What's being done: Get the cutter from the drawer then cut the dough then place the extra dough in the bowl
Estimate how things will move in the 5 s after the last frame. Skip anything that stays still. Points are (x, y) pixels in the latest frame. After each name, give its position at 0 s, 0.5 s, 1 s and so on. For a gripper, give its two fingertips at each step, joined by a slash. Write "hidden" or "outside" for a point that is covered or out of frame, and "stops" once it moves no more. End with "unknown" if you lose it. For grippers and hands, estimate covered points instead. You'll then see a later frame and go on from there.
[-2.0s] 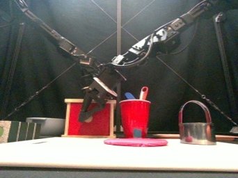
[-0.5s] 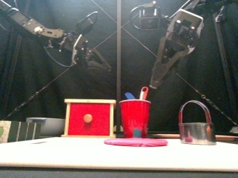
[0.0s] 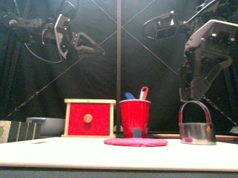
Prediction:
metal round cutter with handle: (197, 127) (197, 127) (196, 127) (166, 113) (142, 117) (137, 119) (137, 121) (137, 123) stops
robot's left gripper: (99, 51)/(99, 47) (100, 59)/(100, 56) (100, 68)/(100, 66) (95, 78)/(95, 76) (92, 81)/(93, 79) (91, 83)/(91, 81) (90, 89)/(90, 87) (97, 81)/(97, 78) (103, 69)/(102, 65) (108, 70)/(107, 65) (113, 73)/(111, 63)
robot's right gripper: (199, 90)/(185, 93) (200, 99)/(181, 100) (189, 102)/(182, 103) (155, 84)/(153, 86) (134, 91)/(133, 92) (133, 95)/(132, 96) (130, 94)/(129, 97) (136, 59)/(133, 68) (165, 46)/(150, 70) (166, 76)/(157, 95) (168, 77)/(155, 96)

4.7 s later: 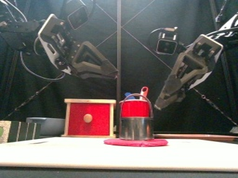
robot's left gripper: (107, 70)/(104, 62) (114, 85)/(113, 78) (113, 93)/(113, 87) (111, 99)/(110, 94) (111, 99)/(110, 94) (111, 99)/(110, 94) (114, 97)/(111, 94) (118, 98)/(115, 96) (122, 98)/(118, 98) (122, 99)/(118, 98) (119, 100)/(114, 100)
robot's right gripper: (165, 85)/(158, 100) (172, 80)/(157, 100) (160, 83)/(149, 102) (160, 92)/(149, 111) (153, 95)/(146, 106) (158, 90)/(149, 104) (162, 83)/(153, 101) (160, 76)/(151, 97) (157, 85)/(151, 105) (157, 89)/(152, 105) (153, 96)/(150, 105)

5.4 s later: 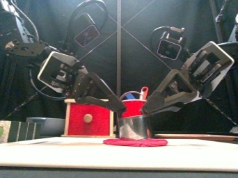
metal round cutter with handle: (135, 122) (133, 123) (134, 124) (134, 125) stops
flat pink dough: (135, 142) (131, 142) stops
robot's left gripper: (115, 96)/(110, 95) (114, 97)/(109, 96) (111, 111)/(106, 111) (107, 122)/(103, 123) (104, 128)/(100, 129) (103, 131)/(98, 132) (101, 133)/(96, 134) (97, 137)/(92, 139) (96, 138)/(91, 140) (96, 138)/(91, 140) (95, 140)/(89, 142)
robot's right gripper: (149, 102)/(145, 109) (151, 109)/(148, 115) (152, 112)/(149, 118) (151, 119)/(147, 124) (149, 121)/(146, 126) (150, 123)/(147, 127) (150, 126)/(147, 130) (149, 128)/(146, 131) (150, 128)/(147, 132) (151, 133)/(148, 136) (152, 134)/(149, 137)

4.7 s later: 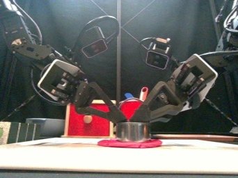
metal round cutter with handle: (133, 126) (133, 126) (133, 126) (132, 125) (126, 124) (120, 124) stops
flat pink dough: (130, 143) (130, 143) (130, 143) (128, 142) (122, 142) (117, 141) stops
robot's left gripper: (95, 140)/(89, 142) (95, 140)/(89, 142) (96, 135)/(91, 137) (99, 131)/(90, 133) (103, 122)/(91, 122) (104, 112)/(92, 112) (117, 100)/(108, 98) (111, 86)/(101, 81) (92, 105)/(81, 105) (84, 125)/(77, 126) (87, 110)/(80, 109)
robot's right gripper: (152, 134)/(149, 137) (152, 135)/(149, 138) (149, 130)/(146, 134) (141, 119)/(137, 128) (137, 109)/(133, 121) (131, 91)/(127, 107) (134, 94)/(129, 109) (134, 90)/(129, 105) (136, 78)/(130, 95) (131, 80)/(126, 96) (130, 83)/(125, 98)

